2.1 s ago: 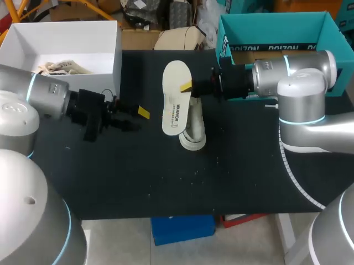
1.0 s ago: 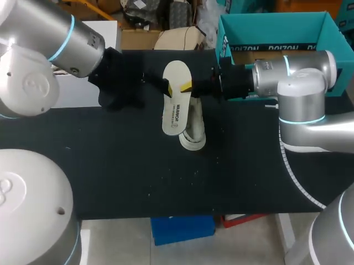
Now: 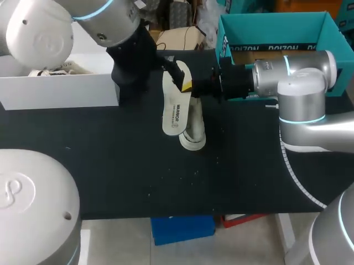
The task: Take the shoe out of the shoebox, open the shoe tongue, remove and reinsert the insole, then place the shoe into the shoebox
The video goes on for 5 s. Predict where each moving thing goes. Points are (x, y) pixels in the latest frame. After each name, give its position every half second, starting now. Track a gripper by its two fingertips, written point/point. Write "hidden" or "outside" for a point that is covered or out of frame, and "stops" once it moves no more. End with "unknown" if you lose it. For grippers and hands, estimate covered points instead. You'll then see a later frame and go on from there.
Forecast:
robot's left gripper: (181, 89)/(151, 90) (186, 90)/(154, 91) (189, 95)/(156, 96) (192, 86)/(159, 86) (189, 65)/(157, 64) (191, 47)/(162, 46) (197, 41)/(169, 40) (198, 49)/(168, 48) (192, 76)/(160, 77) (192, 98)/(158, 99) (193, 95)/(160, 98)

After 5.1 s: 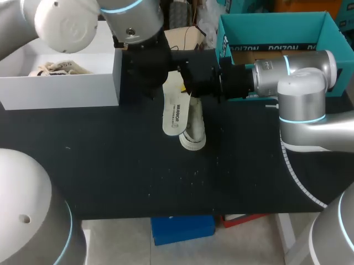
robot's left gripper: (190, 93)/(158, 98) (174, 93)/(148, 103) (168, 93)/(148, 107) (164, 83)/(147, 100) (146, 83)/(138, 103) (153, 88)/(149, 107) (165, 94)/(165, 105) (170, 97)/(171, 105) (177, 98)/(177, 104) (179, 101)/(179, 102) (180, 105)/(180, 106)
robot's right gripper: (180, 90)/(180, 91) (180, 90)/(180, 91) (180, 90)/(180, 91) (180, 90)/(180, 91) (180, 90)/(180, 91) (180, 90)/(180, 91) (180, 90)/(180, 91) (180, 90)/(180, 91) (180, 90)/(180, 91) (180, 90)/(181, 91) (184, 87)/(192, 100)

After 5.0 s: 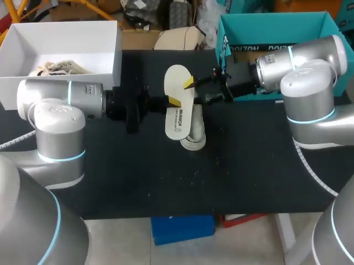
white insole with blue underside: (179, 102) (176, 116) (174, 127) (174, 129) (177, 134) (183, 141) (189, 143) (192, 142) (193, 134) (192, 126) (191, 122)
robot's left gripper: (180, 105)/(180, 106) (176, 122)/(176, 123) (175, 131)/(174, 132) (176, 133)/(175, 134) (176, 134)/(175, 135) (182, 145)/(181, 146) (191, 149)/(190, 150) (194, 146)/(193, 147) (195, 138)/(194, 139) (195, 129)/(194, 130) (192, 123)/(191, 124)
robot's right gripper: (184, 87)/(192, 100) (197, 93)/(214, 105) (213, 101)/(232, 109) (226, 102)/(245, 110) (227, 104)/(246, 111) (236, 112)/(258, 118) (242, 118)/(264, 123) stops

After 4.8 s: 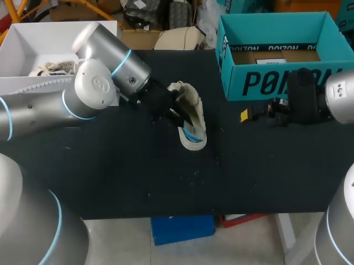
white insole with blue underside: (191, 122) (191, 122) (192, 122) (194, 121) (192, 118) (191, 115) (191, 114) (191, 116) (191, 117) stops
robot's left gripper: (193, 126)/(192, 127) (196, 119)/(191, 124) (202, 126)/(194, 134) (201, 134)/(200, 135) (202, 130)/(200, 131) (197, 124)/(196, 125) (199, 126)/(197, 127) (201, 112)/(190, 121) (190, 122)/(190, 122) (192, 128)/(192, 128) (197, 135)/(197, 135)

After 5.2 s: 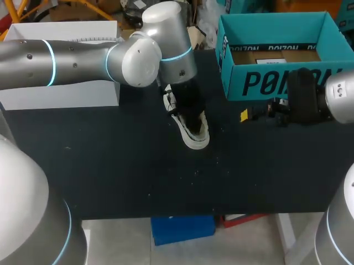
white insole with blue underside: (188, 117) (188, 117) (188, 117) (188, 117) (188, 117) (188, 117) (188, 117) (188, 117) (188, 117) (189, 117) (191, 106)
black and white sneaker: (188, 114) (188, 114) (188, 114) (188, 114) (188, 114) (188, 114) (188, 114) (188, 114) (188, 114) (188, 114) (189, 103)
robot's left gripper: (198, 133)/(198, 133) (195, 103)/(195, 103) (171, 82)/(171, 82) (183, 88)/(183, 88) (187, 105)/(187, 105) (181, 98)/(179, 100) (180, 102)/(168, 108) (180, 116)/(170, 120) (180, 120)/(171, 124) (180, 121)/(179, 121) (181, 108)/(180, 108)

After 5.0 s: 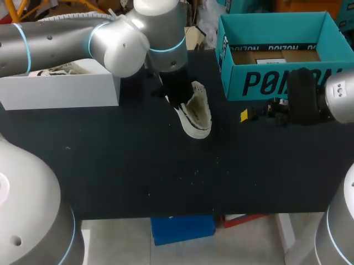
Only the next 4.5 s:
white insole with blue underside: (191, 106) (190, 79) (187, 68) (178, 44) (143, 21) (121, 20) hidden hidden hidden hidden
black and white sneaker: (189, 103) (187, 75) (182, 64) (170, 40) (135, 21) (110, 24) (96, 28) (91, 29) stops
robot's left gripper: (181, 108)/(180, 108) (177, 76)/(176, 76) (174, 72)/(173, 72) (168, 43)/(168, 43) (137, 25)/(136, 26) (115, 30)/(115, 30) (100, 33)/(100, 34) (97, 34)/(98, 35) stops

